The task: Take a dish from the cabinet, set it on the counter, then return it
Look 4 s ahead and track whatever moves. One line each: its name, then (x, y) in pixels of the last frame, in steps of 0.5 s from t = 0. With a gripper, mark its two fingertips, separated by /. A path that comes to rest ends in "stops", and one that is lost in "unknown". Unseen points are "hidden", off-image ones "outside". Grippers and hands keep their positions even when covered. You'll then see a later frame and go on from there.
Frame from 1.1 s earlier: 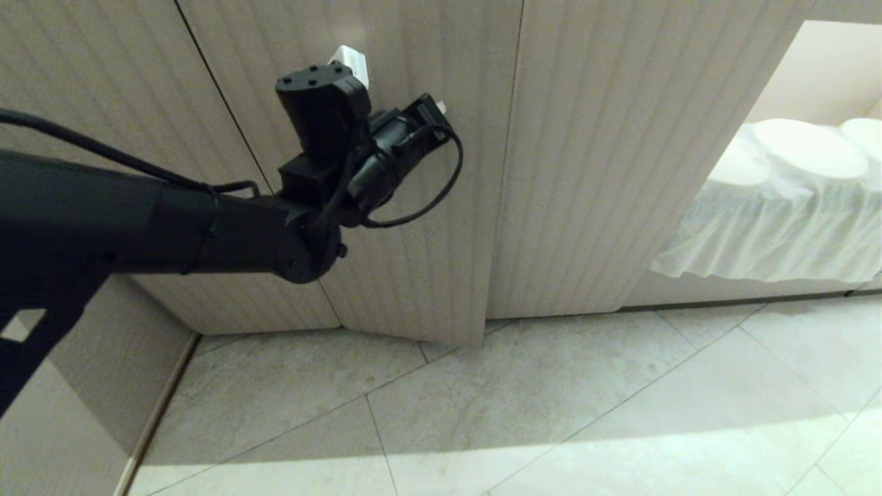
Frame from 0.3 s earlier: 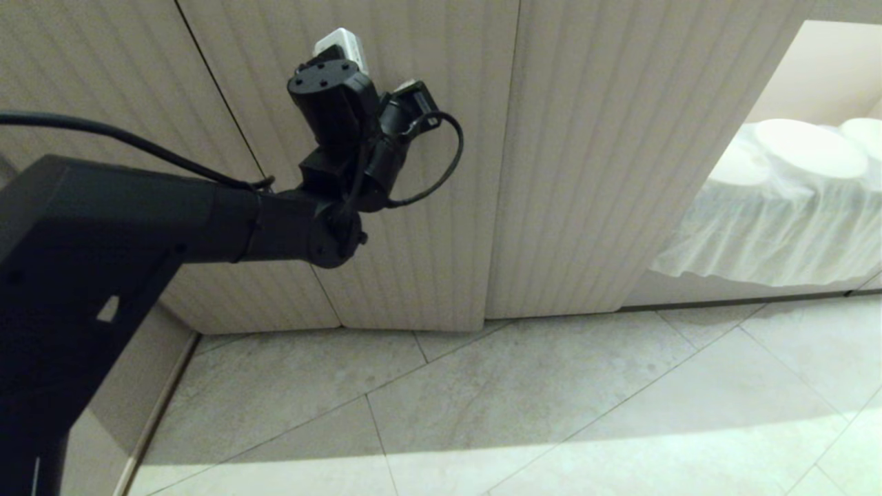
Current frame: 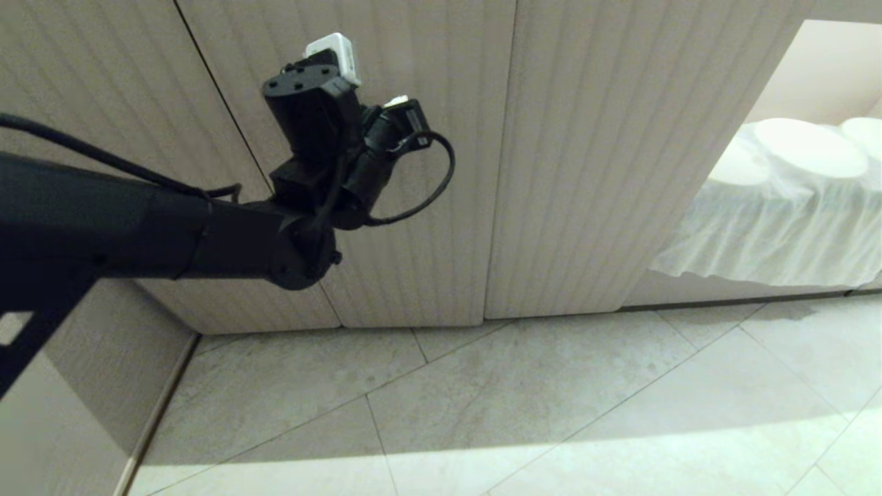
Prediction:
robot's left gripper: (400, 100)/(402, 99) (297, 153)/(299, 153) (140, 172)/(143, 172) (4, 283)/(7, 283) (6, 486)/(8, 487) outside stops

